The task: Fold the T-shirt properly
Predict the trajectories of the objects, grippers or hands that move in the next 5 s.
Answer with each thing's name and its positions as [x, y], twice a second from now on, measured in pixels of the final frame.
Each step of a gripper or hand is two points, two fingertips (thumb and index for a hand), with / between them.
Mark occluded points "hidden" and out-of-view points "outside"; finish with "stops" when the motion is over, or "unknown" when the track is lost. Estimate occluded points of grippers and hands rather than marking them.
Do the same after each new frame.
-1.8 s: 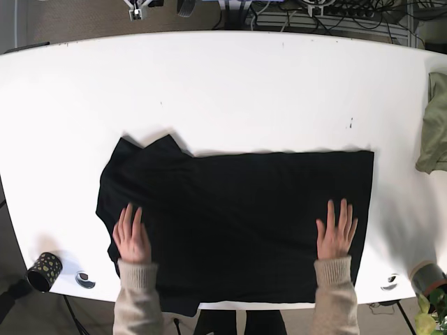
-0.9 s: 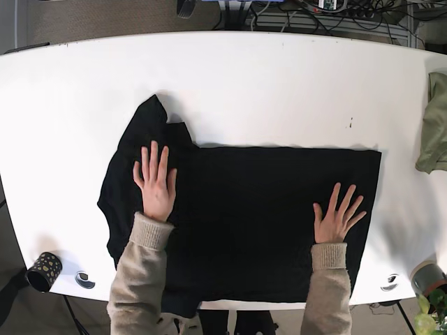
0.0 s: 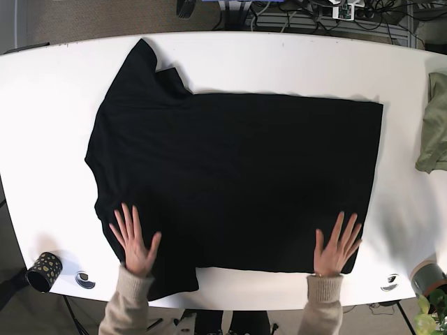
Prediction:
olive green garment: [434, 124] [434, 124] [434, 124] [439, 115] [415, 233] [397, 327] hidden hidden hidden hidden hidden
hand on the left: [159, 232]/[135, 206] [173, 271]/[146, 252] [177, 295]/[149, 278] [210, 333]/[201, 329] outside outside outside outside outside outside outside
hand on the right: [318, 230]/[342, 212] [324, 250]/[344, 232] [374, 228]/[392, 209] [425, 144]/[446, 130] outside outside outside outside outside outside outside
robot's left gripper: [337, 19]/[318, 16] [336, 45]/[318, 43] [329, 87]/[296, 80] [335, 121]/[302, 113] [340, 119]/[307, 112] [347, 118]/[314, 111] [364, 119]/[332, 116] [388, 111]/[359, 114] [387, 103]/[360, 105] [388, 96]/[364, 100] [375, 106]/[367, 107]
robot's right gripper: outside [111, 38]/[97, 38] [117, 75]/[100, 71] [118, 72]/[105, 63] [130, 68]/[118, 58] [144, 70]/[130, 62] [143, 73]/[131, 66] [145, 64]/[144, 64] stops

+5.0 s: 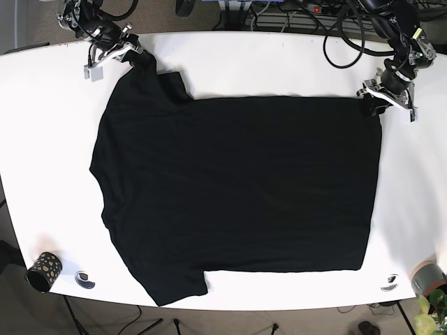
black T-shirt: [229, 184] [228, 169] [227, 155] [226, 141] [225, 152] [224, 163] [223, 174] [223, 177] stops
robot's left gripper: [375, 106]/[367, 107] [371, 101]/[371, 101] [366, 84]/[365, 84] [372, 81]/[372, 80] [362, 133]/[362, 133] [357, 157]/[356, 156] [359, 177]/[359, 177] [358, 174]/[358, 174] [357, 183]/[356, 183] [374, 185]/[348, 183] [380, 173]/[355, 164]
robot's right gripper: [143, 65]/[142, 64] [126, 72]/[125, 72] [113, 37]/[112, 37] [113, 40]/[112, 40] [104, 85]/[103, 84] [97, 121]/[96, 120] [107, 155]/[107, 155] [115, 166]/[114, 165] [115, 173]/[109, 172] [105, 180]/[77, 175] [87, 136]/[60, 134]

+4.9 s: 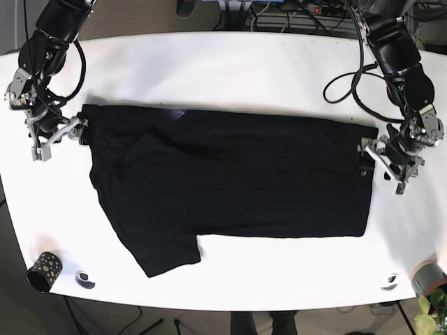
black T-shirt: [223, 179] [223, 179] [223, 179] [226, 161] [229, 144] [233, 126] [232, 121] stops
robot's left gripper: [384, 180]/[359, 174] [376, 155]/[351, 144] [374, 146]/[350, 136] [367, 146]/[366, 145] [374, 119]/[372, 118] [382, 84]/[381, 83] [399, 90]/[379, 80] [387, 129]/[366, 119] [389, 166]/[367, 159] [387, 168]/[366, 162] [387, 163]/[366, 156]
robot's right gripper: [88, 144]/[61, 142] [99, 120]/[74, 117] [102, 123]/[77, 119] [97, 121]/[84, 119] [91, 100]/[88, 100] [92, 64]/[89, 64] [97, 61]/[69, 61] [96, 91]/[69, 93] [107, 141]/[79, 147] [112, 185]/[86, 187] [128, 180]/[103, 181]

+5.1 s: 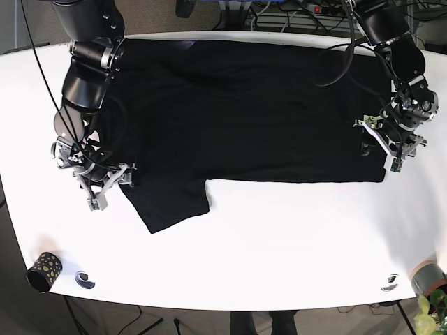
black T-shirt: [232, 119] [232, 119] [232, 119] [232, 119] [233, 120] [234, 120] [235, 117] [235, 104] [232, 94] [230, 88] [229, 84]
robot's left gripper: [387, 162]/[365, 156] [398, 170]/[370, 166] [401, 180]/[373, 182] [387, 181]/[360, 181] [373, 180]/[372, 180] [378, 193]/[377, 193] [380, 181]/[380, 181] [384, 159]/[383, 159] [386, 138]/[386, 138] [387, 112]/[386, 112] [403, 115]/[379, 106]
robot's right gripper: [136, 180]/[111, 181] [139, 180]/[130, 181] [138, 180]/[136, 180] [138, 180]/[137, 180] [138, 180]/[137, 180] [127, 189]/[126, 189] [114, 179]/[112, 180] [111, 151]/[109, 152] [108, 114]/[107, 115] [113, 88]/[109, 89] [132, 88]/[103, 96]

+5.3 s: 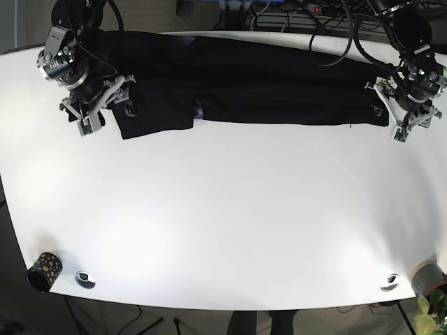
black T-shirt: [228, 83] [228, 83] [228, 83] [229, 84] [230, 84] [231, 85] [231, 86] [233, 93] [233, 110] [234, 117] [235, 117]
robot's left gripper: [404, 128]/[380, 118] [385, 127]/[361, 116] [382, 117]/[359, 108] [378, 119]/[356, 110] [378, 118]/[355, 110] [380, 119]/[358, 111] [380, 121]/[358, 113] [380, 121]/[358, 113] [380, 134]/[358, 127] [381, 145]/[359, 139] [398, 130]/[378, 128]
robot's right gripper: [130, 118]/[101, 126] [127, 130]/[101, 133] [146, 128]/[122, 132] [130, 134]/[129, 134] [126, 104]/[125, 104] [106, 88]/[105, 88] [114, 78]/[82, 79] [148, 67]/[120, 73] [139, 101]/[110, 105] [140, 108]/[110, 114] [141, 108]/[111, 114]

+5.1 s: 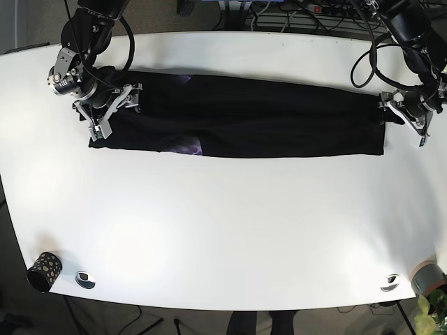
black T-shirt: [235, 117] [234, 117] [233, 117] [215, 117] [201, 116] stops
robot's left gripper: [395, 124]/[376, 122] [384, 130]/[365, 130] [364, 128]/[362, 128] [315, 145]/[314, 144] [263, 136]/[262, 134] [246, 133]/[244, 131] [221, 145]/[201, 122] [263, 157]/[242, 135] [259, 127]/[249, 114] [236, 123]/[229, 109] [289, 158]/[277, 147]
robot's right gripper: [141, 108]/[111, 114] [141, 109]/[111, 115] [142, 109]/[112, 114] [142, 109]/[112, 114] [145, 110]/[115, 115] [146, 111]/[116, 116] [146, 111]/[116, 116] [147, 122]/[117, 128] [148, 122]/[118, 128] [147, 123]/[117, 129] [120, 142]/[90, 143]

